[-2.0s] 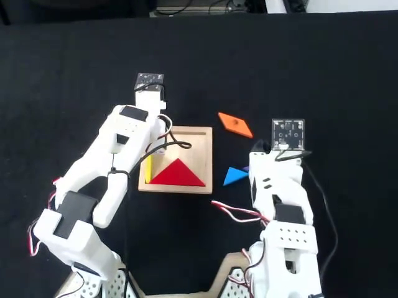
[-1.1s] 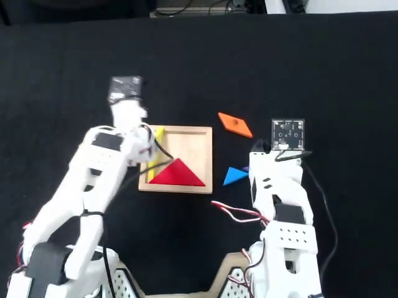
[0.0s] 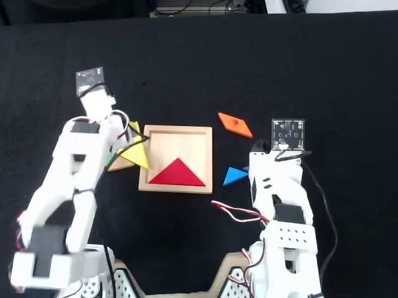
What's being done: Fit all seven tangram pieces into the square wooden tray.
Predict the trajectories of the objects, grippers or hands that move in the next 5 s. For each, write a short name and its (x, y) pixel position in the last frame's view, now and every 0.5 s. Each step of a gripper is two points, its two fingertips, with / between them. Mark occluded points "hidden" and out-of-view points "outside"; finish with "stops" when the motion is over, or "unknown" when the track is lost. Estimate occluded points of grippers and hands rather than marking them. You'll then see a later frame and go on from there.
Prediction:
yellow triangle: (134, 148) (134, 147) (125, 156) (122, 158) (119, 159) (121, 156) (123, 155) stops
small tan triangle: (121, 163) (121, 163) (112, 169) (108, 173) (106, 176) (107, 175) (107, 175) (106, 176) stops
green square: (107, 155) (107, 155) hidden hidden hidden (99, 151) (99, 151) (99, 151) hidden (99, 148) hidden
left gripper: (118, 146)/(127, 144) (123, 143)/(132, 141) (118, 152)/(129, 151) (113, 156)/(123, 154) (109, 159)/(119, 156) (111, 156)/(120, 153) (112, 154)/(122, 152) (111, 156)/(131, 152) (107, 157)/(140, 152) (106, 152)/(139, 151) (105, 156)/(140, 156)

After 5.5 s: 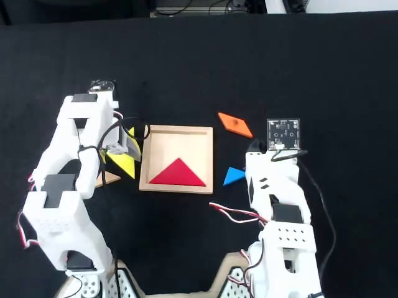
yellow triangle: (125, 153) (123, 152) (120, 151) (119, 150) (118, 150) (118, 149) (118, 149) (118, 151) (120, 149) (135, 151) (151, 153)
small tan triangle: (106, 178) (106, 178) (106, 178) (106, 178) (106, 178) (106, 178) (106, 178) (104, 178) (86, 195) hidden hidden
left gripper: (104, 160)/(140, 161) (100, 155)/(134, 160) (97, 150)/(129, 158) (97, 148)/(129, 157) (97, 146)/(129, 155) (97, 144)/(128, 153) (98, 142)/(126, 151) (106, 144)/(127, 152) (115, 146)/(124, 151) (131, 145)/(140, 148) (147, 143)/(157, 146)

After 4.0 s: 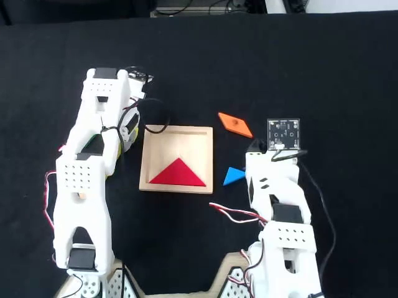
yellow triangle: (120, 149) (135, 151) (151, 153) (155, 154) (154, 153) (151, 151) (151, 151) (152, 151) (152, 152) (153, 153) (155, 154)
left gripper: (115, 146)/(124, 151) (131, 145)/(140, 148) (147, 143)/(157, 146) (152, 142)/(162, 144) (150, 140)/(160, 141) (148, 138)/(158, 140) (147, 138)/(177, 141) (139, 121)/(170, 124) (137, 136)/(155, 139) (138, 148)/(145, 150) (148, 146)/(155, 149)

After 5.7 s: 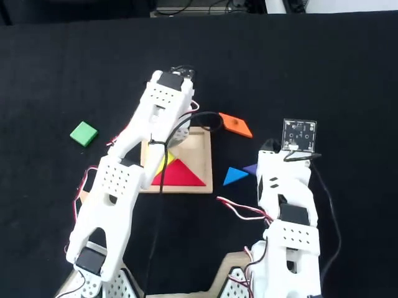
yellow triangle: (158, 155) (158, 156) (157, 156) (154, 160) (152, 165) stops
square wooden tray: (176, 160) (175, 161) (175, 161) (173, 163) (172, 166) stops
red triangle: (178, 176) (177, 177) (176, 177) (172, 180) (170, 183) stops
left gripper: (162, 145)/(169, 147) (167, 149)/(174, 152) (177, 156)/(184, 159) (166, 145)/(174, 148) (118, 136)/(126, 136) (75, 154)/(83, 152) (81, 162)/(89, 158) (87, 169)/(94, 165) (89, 172)/(96, 168) stops
right gripper: (274, 207)/(281, 208) (274, 207)/(281, 208) (274, 207)/(282, 208) (274, 207)/(282, 208) (275, 205)/(282, 205) (271, 190)/(278, 190) (258, 163)/(266, 159) (246, 136)/(255, 129) (243, 115)/(253, 107) (257, 105)/(268, 98) (268, 103)/(279, 97)

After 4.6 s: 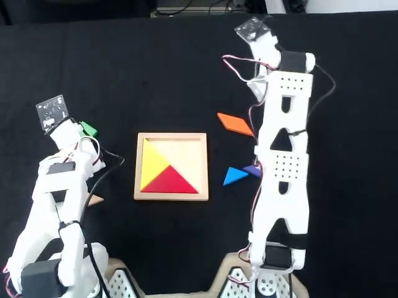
orange parallelogram: (235, 124) (235, 124) (235, 124) (235, 124) (235, 124) (235, 124) (235, 123) (233, 122) (232, 121) (229, 121) (221, 125)
right gripper: (261, 103)/(271, 96) (270, 103)/(281, 97) (263, 104)/(275, 97) (248, 110)/(260, 102) (239, 138)/(249, 123) (236, 139)/(246, 121) (236, 136)/(244, 121) (236, 133)/(242, 120) (237, 129)/(241, 117) (233, 130)/(238, 119) (221, 136)/(230, 131)

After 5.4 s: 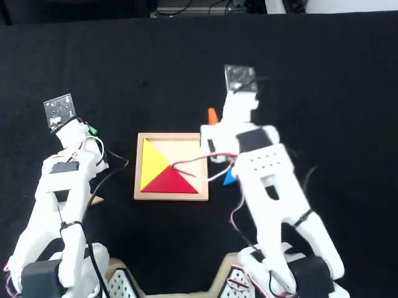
orange parallelogram: (216, 129) (197, 144) (189, 152) hidden hidden (190, 160) (192, 160) (192, 159) (192, 159) (193, 160) (194, 161)
right gripper: (211, 142)/(224, 140) (193, 157)/(206, 155) (186, 163)/(198, 160) (182, 164)/(197, 160) (180, 163)/(200, 157) (188, 148)/(204, 140) (183, 153)/(198, 144) (179, 154)/(195, 144) (176, 153)/(192, 143) (179, 152)/(194, 142) (185, 152)/(199, 143)

